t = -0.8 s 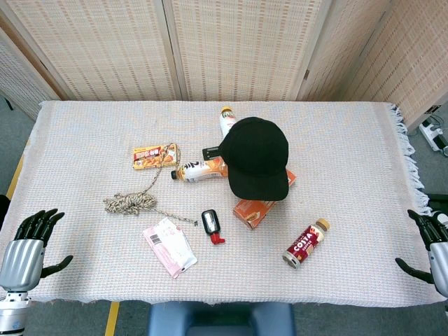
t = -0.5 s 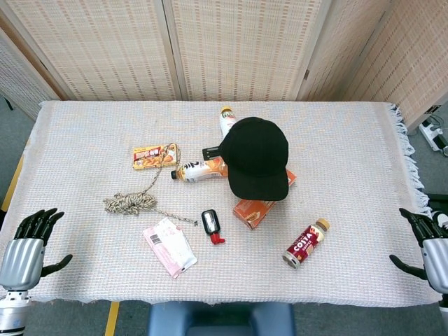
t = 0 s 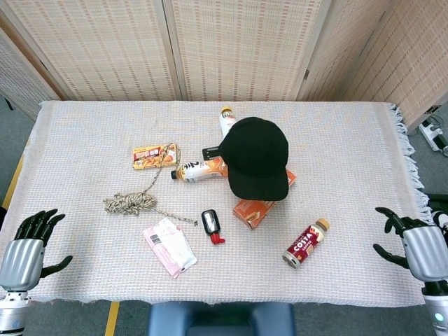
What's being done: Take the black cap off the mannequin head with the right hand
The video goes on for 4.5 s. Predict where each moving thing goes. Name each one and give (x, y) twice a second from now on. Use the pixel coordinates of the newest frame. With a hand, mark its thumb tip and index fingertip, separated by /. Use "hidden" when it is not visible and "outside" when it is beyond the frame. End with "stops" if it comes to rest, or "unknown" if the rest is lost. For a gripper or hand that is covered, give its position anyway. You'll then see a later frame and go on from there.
black cap: (256, 159) (256, 159) (256, 159) (255, 158) (258, 153) (264, 133) (292, 123) (322, 130) (332, 155) (331, 170)
left robot hand: (72, 257)/(65, 215) (70, 257)/(63, 215) (69, 258)/(63, 216) (68, 261)/(63, 218) (69, 262)/(65, 219) (71, 263)/(67, 220) (73, 263)/(70, 220) (75, 264)/(72, 220) stops
right robot hand: (374, 245)/(376, 209) (322, 221)/(322, 197) (288, 204)/(288, 182) (280, 195)/(278, 178) (283, 185)/(282, 173) (296, 159)/(296, 151) (316, 145)/(316, 137) (338, 149)/(337, 140) (351, 174)/(349, 165) (348, 192)/(348, 182)

